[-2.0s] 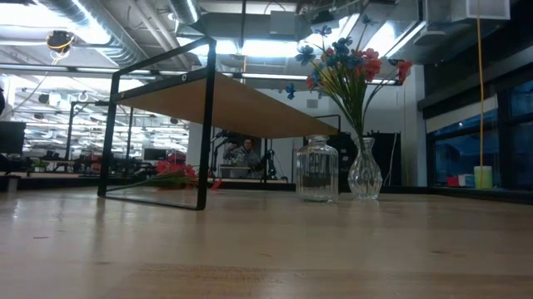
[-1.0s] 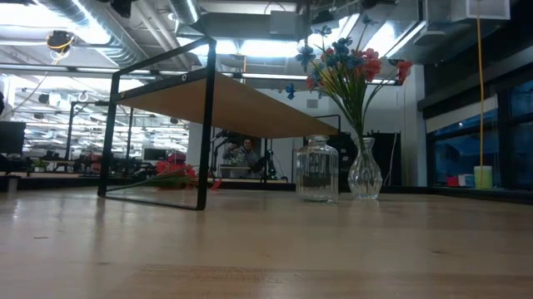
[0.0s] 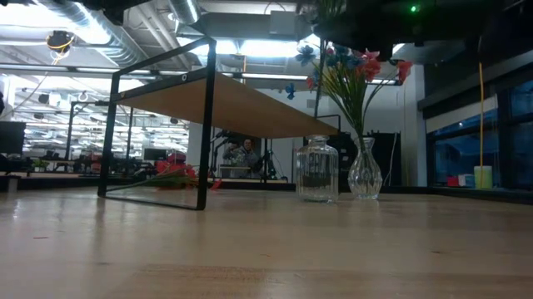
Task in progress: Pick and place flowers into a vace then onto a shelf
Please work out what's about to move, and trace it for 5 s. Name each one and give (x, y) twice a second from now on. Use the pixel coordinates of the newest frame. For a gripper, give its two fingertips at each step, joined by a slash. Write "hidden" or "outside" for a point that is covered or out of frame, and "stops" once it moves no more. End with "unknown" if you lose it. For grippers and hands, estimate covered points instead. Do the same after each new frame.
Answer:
white flower bunch: (324, 33) (317, 46) (311, 58) (311, 61) (310, 65) (295, 78) (285, 83) stops
robot's left gripper: outside outside outside outside outside outside (155, 3)/(155, 3) (158, 14)/(158, 12) (155, 15)/(161, 9) (164, 44)/(175, 43) (161, 77)/(173, 77)
robot's right gripper: (313, 33)/(313, 33) (306, 60)/(306, 61) (301, 81)/(301, 81) (300, 92)/(302, 92) (299, 92)/(303, 93) (297, 99)/(306, 101) (304, 73)/(312, 78) (311, 46)/(318, 53) (310, 31)/(315, 38) (321, 16)/(321, 16) (328, 13)/(328, 13)

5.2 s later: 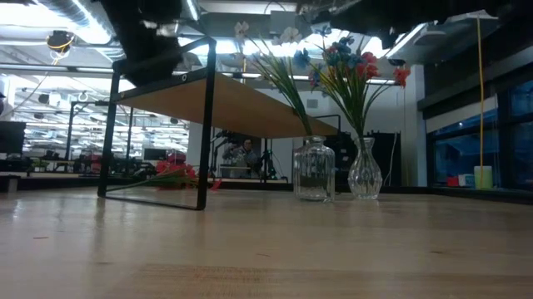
red flower bunch: (172, 177) (172, 177) (172, 177) (172, 177) (172, 177) (172, 177) (172, 177) (173, 177) (174, 176) (174, 156) (172, 97)
robot's left gripper: (155, 94)/(168, 95) (155, 123)/(168, 127) (147, 150)/(161, 152) (149, 156)/(163, 158) (150, 173)/(164, 176) (148, 175)/(160, 177) (152, 175)/(162, 177) (151, 183)/(160, 185) (157, 178)/(164, 180) (159, 171)/(160, 171) (160, 108)/(161, 108)
robot's right gripper: (329, 25)/(329, 25) (330, 38)/(330, 39) (331, 44)/(331, 44) (332, 46)/(332, 46) (330, 58)/(330, 59) stops

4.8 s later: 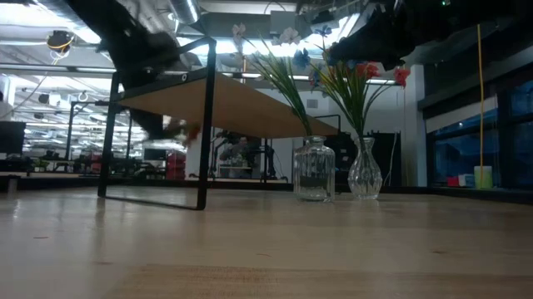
red flower bunch: (172, 129) (172, 48) (182, 29) (201, 16) (225, 14) (244, 17) (247, 17) (248, 17) (251, 17) (257, 17) (264, 17)
robot's left gripper: (158, 138)/(159, 138) (160, 66)/(161, 66) (183, 6)/(183, 5) outside outside outside outside outside outside outside outside
robot's right gripper: (329, 57)/(329, 57) (328, 54)/(328, 54) (323, 2)/(322, 2) outside outside outside outside outside stops

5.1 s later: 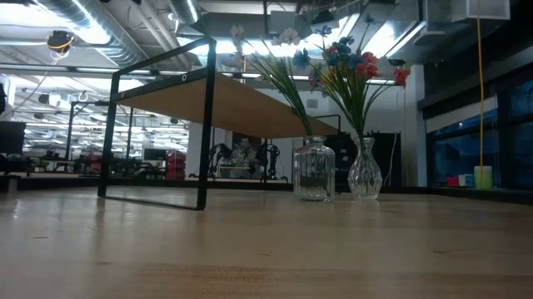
red flower bunch: (265, 17) (265, 17) (265, 17) (272, 17) (300, 19) (321, 22) (333, 24) (328, 31) (320, 41) (316, 52) (313, 59)
robot's right gripper: outside outside outside outside outside outside (337, 22)/(337, 22) (321, 42)/(321, 42) (313, 64)/(313, 64) (309, 81)/(310, 81) (309, 91)/(309, 91)

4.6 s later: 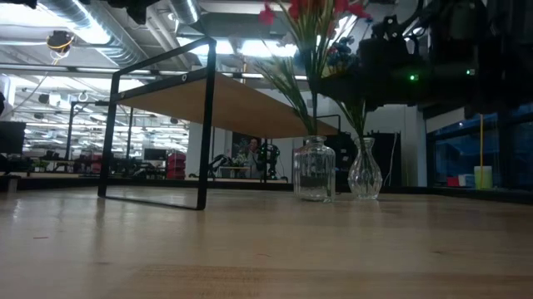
red flower bunch: (315, 55) (312, 60) (308, 65) (301, 68) (293, 70) (288, 71) stops
robot's left gripper: outside outside outside outside outside (166, 0)/(166, 0) (143, 10)/(143, 10) stops
robot's right gripper: (309, 86)/(309, 86) (308, 96)/(308, 96) (307, 107)/(308, 107) (307, 108)/(309, 110) (305, 102)/(309, 105) (318, 90)/(321, 95) (334, 88)/(334, 88) (353, 114)/(353, 114) (353, 114)/(352, 117) (349, 118)/(350, 125) (349, 126)/(350, 130)

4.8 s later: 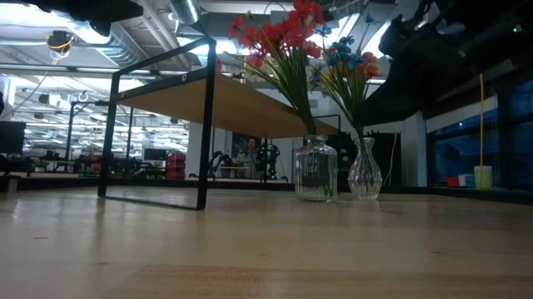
white flower bunch: (284, 93) (282, 92) (279, 90) (276, 86) (273, 84) (271, 81) (270, 77) (273, 76) (280, 74) (286, 73) (287, 73)
red flower bunch: (288, 71) (287, 70) (285, 69) (284, 67) (283, 66) (284, 63) (286, 60) (289, 59) (294, 59) (298, 58) (299, 58)
ribbed glass bottle vase: (316, 170) (314, 170) (311, 170) (306, 170) (302, 170) (294, 170) (286, 169) (289, 169) (299, 169) (305, 169) (306, 169)
robot's right gripper: (350, 119)/(350, 125) (338, 152)/(343, 152) (316, 167)/(325, 165) (309, 163)/(318, 164) (306, 159)/(314, 161) (295, 169)/(304, 170) (290, 174)/(299, 174) (293, 176)/(300, 176) (310, 176)/(316, 176) (321, 189)/(326, 187) (318, 186)/(323, 184)

